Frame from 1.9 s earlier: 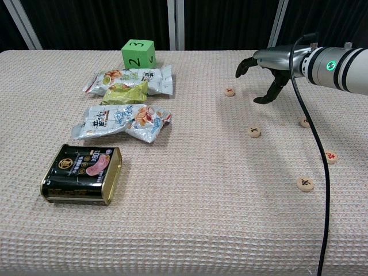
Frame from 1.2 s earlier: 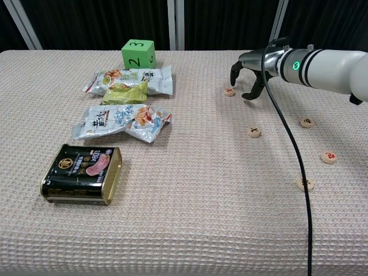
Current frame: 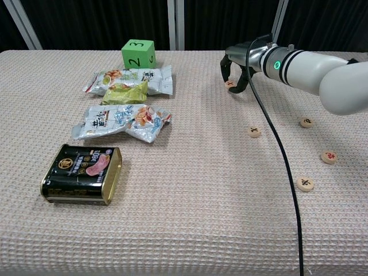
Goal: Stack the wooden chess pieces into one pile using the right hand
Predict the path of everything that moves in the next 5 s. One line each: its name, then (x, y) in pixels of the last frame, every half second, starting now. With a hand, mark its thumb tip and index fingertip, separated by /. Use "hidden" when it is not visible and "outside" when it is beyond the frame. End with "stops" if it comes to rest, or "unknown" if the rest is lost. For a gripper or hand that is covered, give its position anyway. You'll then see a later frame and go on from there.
wooden chess piece with red character: (230, 85) (238, 99) (248, 118) (252, 126) stops
wooden chess piece with black character: (307, 122) (307, 122) (307, 122) (307, 122) (307, 122) (307, 122) (307, 122) (306, 122) (299, 111) (257, 121) (254, 123)
right robot hand: (229, 90)/(226, 81) (240, 104)/(232, 96) (252, 123)/(242, 115) (256, 131)/(245, 123) (260, 134)/(244, 123) (292, 125)/(274, 110) (315, 124)/(300, 109) (311, 127)/(302, 116) (302, 116)/(294, 106) (262, 126)/(252, 117) (258, 128)/(248, 118)

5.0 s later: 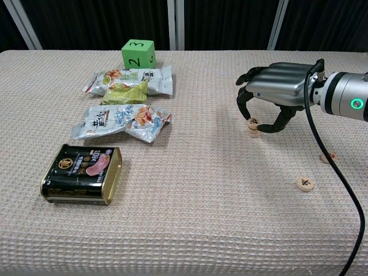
wooden chess piece with red character: (329, 157) (329, 157) (329, 157) (329, 157) (329, 157) (329, 157) (327, 149) (296, 130) (263, 115) (257, 118) (254, 121)
right robot hand: (258, 128)/(248, 118) (257, 129)/(247, 120) (259, 127)/(248, 118) (269, 124)/(255, 114) (330, 144)/(311, 125) (344, 161)/(325, 141) (334, 156)/(321, 141) (300, 135)/(290, 124) (267, 120)/(257, 110) (262, 123)/(251, 114) (269, 126)/(256, 116)

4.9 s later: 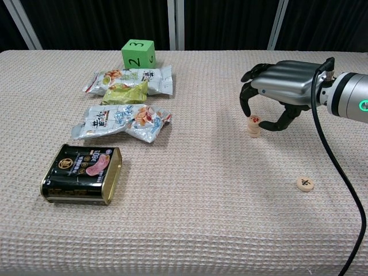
wooden chess piece with black character: (305, 183) (305, 183) (305, 183) (306, 183) (308, 173) (294, 145) (261, 113) (257, 115) stops
right robot hand: (260, 124)/(248, 116) (304, 135)/(286, 116) (327, 166)/(304, 143) (316, 194)/(296, 175) (312, 182)/(295, 167) (297, 154)/(285, 141) (264, 120)/(254, 110) (259, 121)/(250, 111) (260, 122)/(250, 112) (262, 119)/(247, 107) outside

